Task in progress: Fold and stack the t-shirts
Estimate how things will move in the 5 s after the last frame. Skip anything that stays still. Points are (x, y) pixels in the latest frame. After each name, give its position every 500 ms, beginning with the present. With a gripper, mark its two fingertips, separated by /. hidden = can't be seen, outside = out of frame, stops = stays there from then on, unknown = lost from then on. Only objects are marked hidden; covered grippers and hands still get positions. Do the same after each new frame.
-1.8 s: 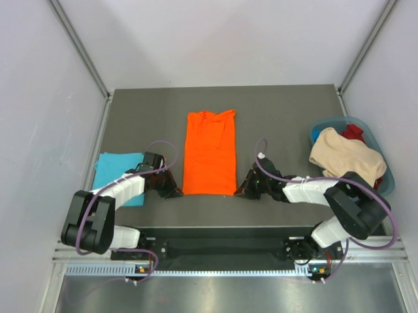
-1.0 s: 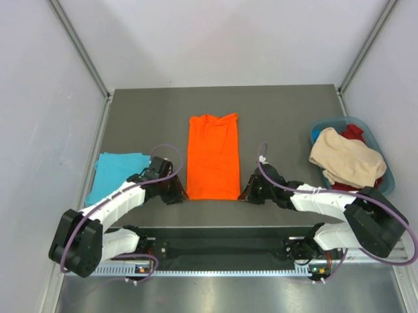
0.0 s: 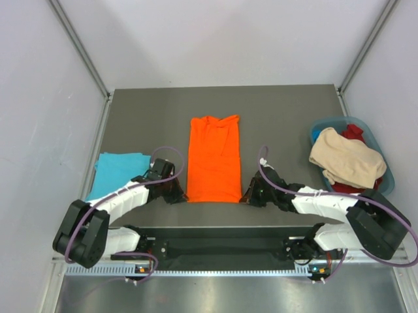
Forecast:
orange t-shirt: (214, 160) (214, 162) (214, 157) (214, 148) (214, 141) (214, 136) (214, 131) stops
robot's left gripper: (187, 199)/(187, 199) (188, 198)/(188, 198) (190, 184)/(190, 184) (188, 156)/(188, 156) (188, 122)/(188, 122) (196, 113)/(196, 113) (195, 110)/(195, 110) (194, 109)/(195, 108) (183, 121)/(188, 118) (186, 142)/(190, 140) (189, 144)/(189, 144)
robot's right gripper: (241, 201)/(241, 201) (243, 199)/(243, 199) (241, 189)/(241, 189) (241, 160)/(241, 160) (236, 128)/(236, 128) (236, 119)/(236, 119) (239, 112)/(239, 112) (237, 109)/(242, 112) (238, 126)/(248, 128) (236, 145)/(245, 146) (232, 146)/(238, 146)

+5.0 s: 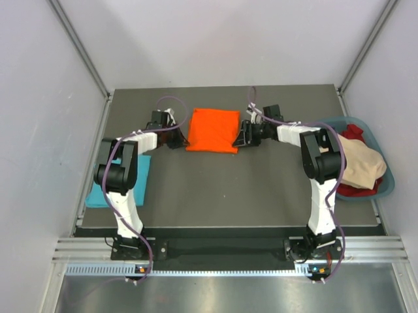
orange t-shirt: (214, 130) (216, 143) (216, 152) (216, 152) (216, 152) (216, 152) (216, 151) (214, 148) (213, 147) (213, 147) (210, 147)
robot's left gripper: (189, 144)/(189, 144) (190, 157)/(190, 157) (185, 164)/(190, 161) (191, 137)/(197, 136) (196, 133)/(201, 132) (196, 133)/(201, 132) (198, 132)/(198, 132) (195, 124)/(195, 124) (191, 128)/(191, 128) stops
robot's right gripper: (232, 146)/(238, 146) (239, 163)/(239, 163) (241, 171)/(248, 172) (241, 137)/(249, 137) (239, 137)/(243, 137) (237, 131)/(239, 131) (237, 134)/(237, 134) (234, 128)/(234, 128) (233, 126)/(233, 126) (233, 145)/(240, 145) (228, 155)/(233, 154)

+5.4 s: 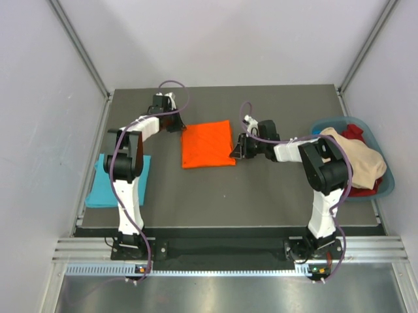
robot's left gripper: (185, 128)/(185, 128) (174, 124)/(179, 122) (187, 146)/(192, 143) (188, 157)/(193, 155) (188, 151)/(194, 148) (189, 155)/(194, 153) (183, 162)/(190, 159) (176, 150)/(185, 146) (179, 144)/(188, 141) (180, 141)/(187, 139) (187, 141)/(187, 141)
robot's right gripper: (230, 157)/(233, 156) (229, 156)/(238, 155) (227, 134)/(235, 134) (227, 132)/(227, 132) (225, 130)/(232, 132) (229, 148)/(237, 149) (233, 158)/(235, 158) (234, 159)/(245, 159) stops

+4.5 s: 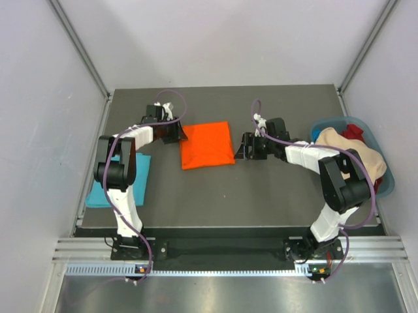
orange t-shirt: (207, 145) (207, 145) (202, 151) (185, 157) (167, 163) (151, 168) (138, 177) (132, 180) (131, 184) stops
robot's left gripper: (180, 141)/(187, 139) (187, 141)/(187, 141) (178, 147)/(178, 147) (161, 153)/(161, 153) (143, 161)/(143, 161) (129, 163)/(129, 163) (106, 187)/(106, 187) (104, 179)/(104, 179) (107, 198)/(107, 198) (99, 202)/(104, 189) (112, 172)/(121, 164)
robot's right gripper: (234, 158)/(246, 157) (235, 156)/(246, 156) (237, 158)/(248, 158) (233, 155)/(244, 156) (201, 162)/(212, 163) (206, 164)/(217, 165) (210, 165)/(221, 167) (213, 164)/(224, 165) (216, 162)/(226, 164) (216, 163)/(227, 164) (207, 164)/(218, 164)

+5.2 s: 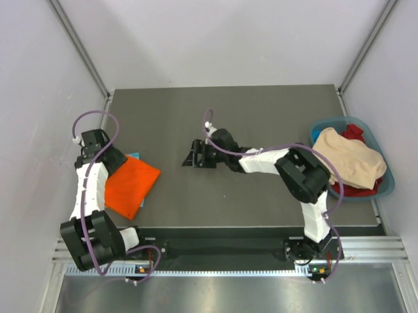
orange t-shirt: (129, 186) (128, 186) (128, 185) (128, 185) (129, 185) (129, 185) (129, 185) (129, 185) (129, 184) (128, 183) (131, 178)
robot's left gripper: (115, 170)/(124, 161) (116, 175)/(123, 165) (110, 179)/(118, 169) (105, 166)/(114, 158) (102, 174)/(110, 164) (97, 203)/(102, 189) (97, 207)/(100, 192) (97, 203)/(100, 189) (100, 196)/(100, 195) (95, 186)/(95, 186) (116, 169)/(116, 169)
robot's right gripper: (183, 165)/(195, 165) (158, 170)/(169, 172) (155, 172)/(162, 174) (160, 175)/(160, 175) (170, 172)/(177, 173) (185, 172)/(191, 173) (187, 168)/(192, 170) (189, 164)/(194, 166) (193, 162)/(197, 165) stops

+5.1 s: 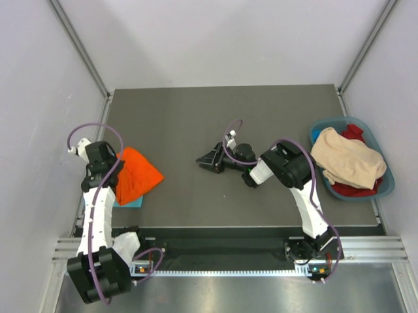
orange t-shirt: (132, 176) (129, 176) (125, 177) (124, 177) (124, 177) (124, 177) (124, 177) (127, 173) (123, 175) (120, 179) (121, 182)
robot's left gripper: (117, 163)/(117, 163) (101, 150)/(101, 150) (95, 169)/(95, 169) (97, 171)/(97, 171) (100, 169)/(100, 169) (101, 168)/(101, 168) (101, 167)/(101, 167) (99, 169)/(99, 169) (87, 170)/(87, 170) (91, 190)/(91, 190) (94, 206)/(95, 201)
robot's right gripper: (196, 160)/(199, 164) (197, 158)/(200, 163) (196, 161)/(200, 165) (158, 166)/(168, 169) (158, 171)/(167, 177) (152, 176)/(160, 183) (153, 178)/(157, 181) (164, 170)/(164, 170) (142, 149)/(142, 149) (143, 156)/(143, 156) (142, 156)/(144, 155)

